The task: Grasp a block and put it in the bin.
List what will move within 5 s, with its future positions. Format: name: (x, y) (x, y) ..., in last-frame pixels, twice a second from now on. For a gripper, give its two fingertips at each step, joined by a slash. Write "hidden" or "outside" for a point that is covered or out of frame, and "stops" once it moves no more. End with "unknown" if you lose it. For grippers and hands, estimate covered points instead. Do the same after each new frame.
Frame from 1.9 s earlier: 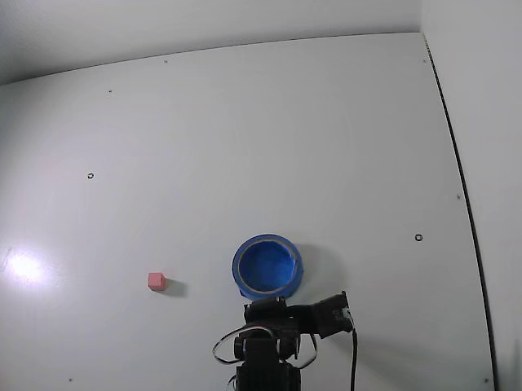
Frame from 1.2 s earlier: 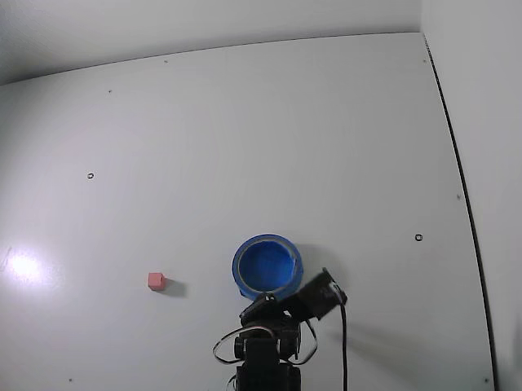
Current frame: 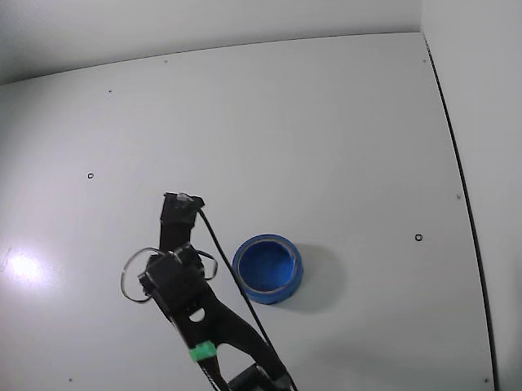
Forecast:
gripper: (181, 282)/(148, 269) (164, 278)/(133, 268) (162, 276)/(131, 266) (165, 280)/(136, 271) (165, 280)/(156, 277) (200, 253)/(190, 247) (288, 260)/(282, 251) (260, 271)/(253, 263) (258, 271)/(242, 253) (257, 267)/(242, 250) (274, 222)/(272, 214)

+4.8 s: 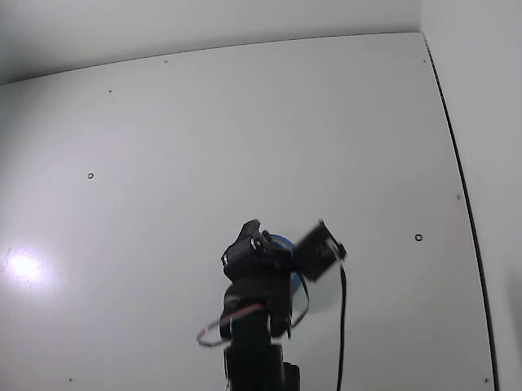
gripper: (265, 227)/(261, 220) (299, 250)/(300, 241) (282, 321)/(282, 321) (275, 322)/(275, 322) stops

